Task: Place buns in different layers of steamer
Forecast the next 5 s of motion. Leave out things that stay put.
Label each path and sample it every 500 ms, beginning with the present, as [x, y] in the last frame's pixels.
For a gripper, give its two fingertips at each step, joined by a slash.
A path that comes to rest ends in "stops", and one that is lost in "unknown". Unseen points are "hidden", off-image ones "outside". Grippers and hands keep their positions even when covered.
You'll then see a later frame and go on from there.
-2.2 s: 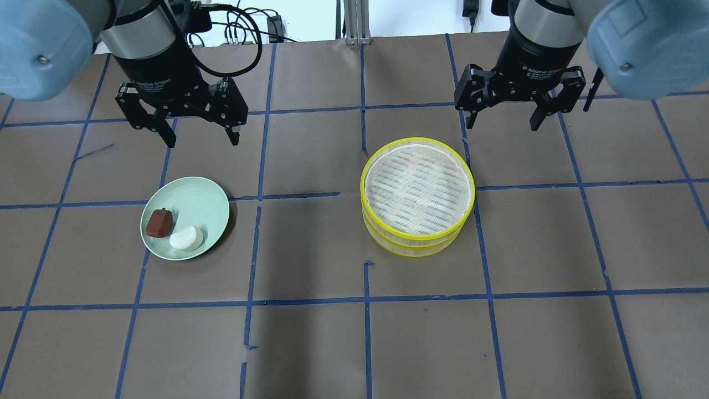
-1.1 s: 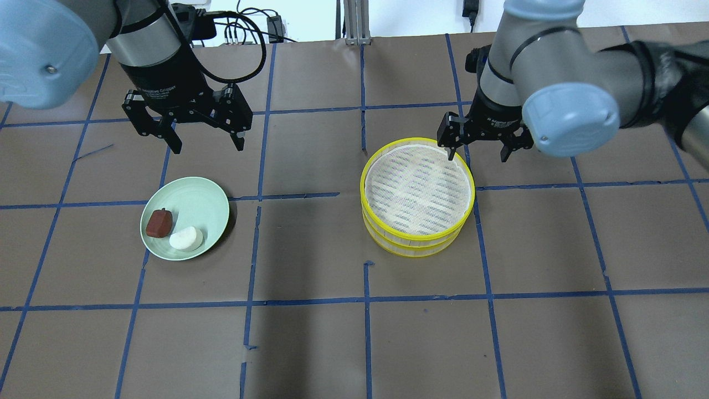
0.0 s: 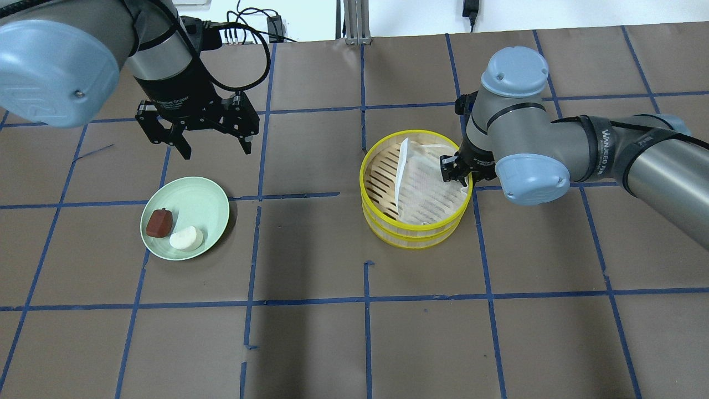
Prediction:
yellow-rimmed bamboo steamer tier: [415, 185] [417, 180] [420, 171] [428, 151] [468, 127] [532, 125] [595, 125] stops
white cloth steamer liner: [430, 182] [432, 175] [437, 166] [447, 145] [489, 119] [556, 119] [623, 120] stops
white bun: [186, 238] [186, 238] [186, 238] [186, 238] [186, 238] [186, 238] [186, 238] [185, 238] [196, 235] [276, 209] [356, 184]
robot's left gripper: [192, 155]/[246, 150] [192, 155]/[247, 150] [190, 156]/[244, 151] [178, 178]/[227, 176] [168, 208]/[211, 208] [178, 227]/[215, 231] [170, 233]/[206, 237] [172, 239]/[204, 244] [178, 234]/[184, 235] [195, 191]/[199, 191] [328, 170]/[332, 169]
robot's right gripper: [462, 183]/[473, 183] [467, 179]/[472, 179] [471, 172]/[476, 172] [483, 155]/[489, 155] [523, 137]/[529, 137] [628, 122]/[635, 123] [654, 131]/[661, 132] stops

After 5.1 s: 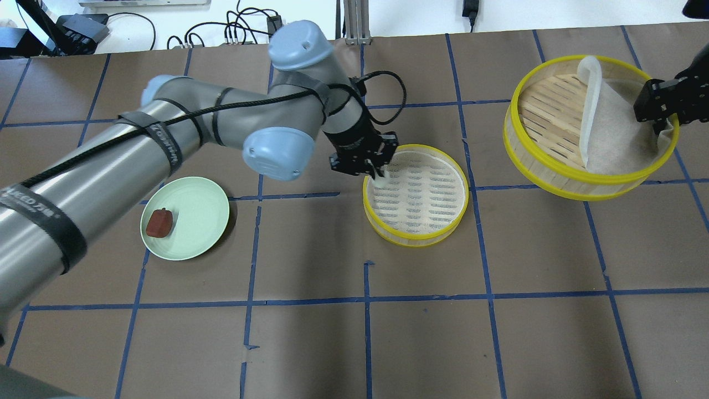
yellow-rimmed bamboo steamer tier: [592, 127] [592, 127] [592, 127] [591, 127] [565, 130] [528, 137] [447, 169] [432, 175] [425, 181] stops
white cloth steamer liner: [618, 122] [618, 122] [618, 122] [618, 122] [591, 123] [554, 129] [464, 161] [448, 170] [441, 177] stops
white bun: [380, 176] [393, 180] [405, 184] [418, 188] [418, 188] [418, 188] hidden hidden hidden hidden hidden
robot's left gripper: [369, 175]/[373, 174] [415, 187]/[422, 185] [404, 191]/[427, 181] [397, 187]/[428, 173] [359, 167]/[395, 156] [243, 157]/[283, 151] [175, 175]/[215, 173] [149, 184]/[189, 183] stops
robot's right gripper: [651, 132]/[658, 132] [652, 132]/[659, 132] [652, 132]/[659, 132] [652, 132]/[659, 132] [640, 133]/[647, 133] [550, 149]/[556, 149] [498, 172]/[503, 172] [484, 178]/[489, 178] [474, 186]/[480, 186] [470, 185]/[475, 186] [469, 185]/[474, 186]

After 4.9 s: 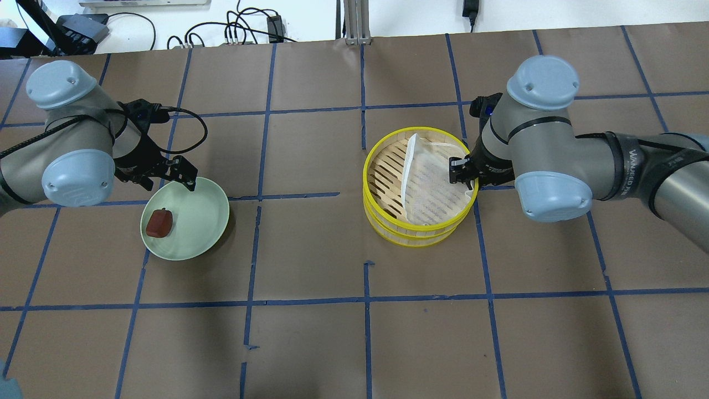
brown bun: [160, 223] [160, 223] [160, 223] [160, 223] [160, 223] [160, 223] [162, 220] [169, 210] [176, 201] [233, 154] [332, 141]
robot's left gripper: [153, 187]/[192, 187] [154, 187]/[192, 187] [154, 187]/[192, 187] [154, 187]/[192, 188] [153, 191]/[191, 191] [139, 211]/[176, 214] [146, 223]/[179, 225] [155, 227]/[174, 228] [172, 206]/[177, 206] [249, 147]/[253, 146] [376, 145]/[380, 144]
robot's right gripper: [470, 186]/[475, 186] [469, 185]/[474, 186] [467, 186]/[474, 186] [460, 183]/[480, 185] [461, 161]/[492, 164] [478, 132]/[522, 137] [489, 138]/[544, 143] [487, 131]/[544, 136] [488, 126]/[546, 131] [490, 128]/[547, 133] [490, 132]/[547, 137]

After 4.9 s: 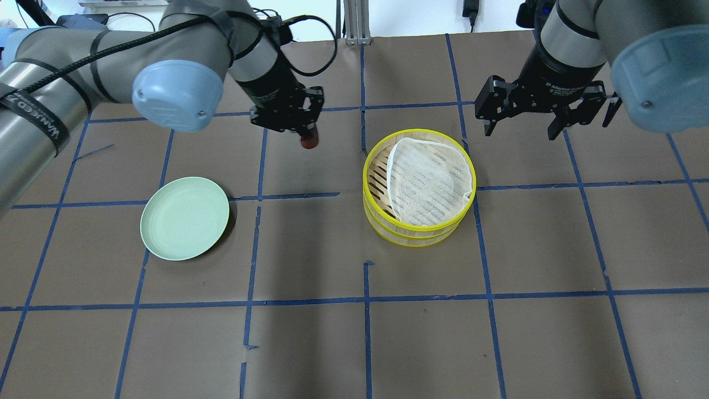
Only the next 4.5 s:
brown bun: [309, 135] [403, 160] [404, 166] stops
robot's left gripper: [348, 139]/[352, 138] [408, 162]/[412, 160] [408, 166]/[413, 164] [387, 176]/[401, 171] [375, 174]/[408, 160] [334, 155]/[373, 136] [208, 149]/[258, 134] [139, 139]/[196, 136] [180, 133]/[235, 133] [186, 137]/[241, 137]

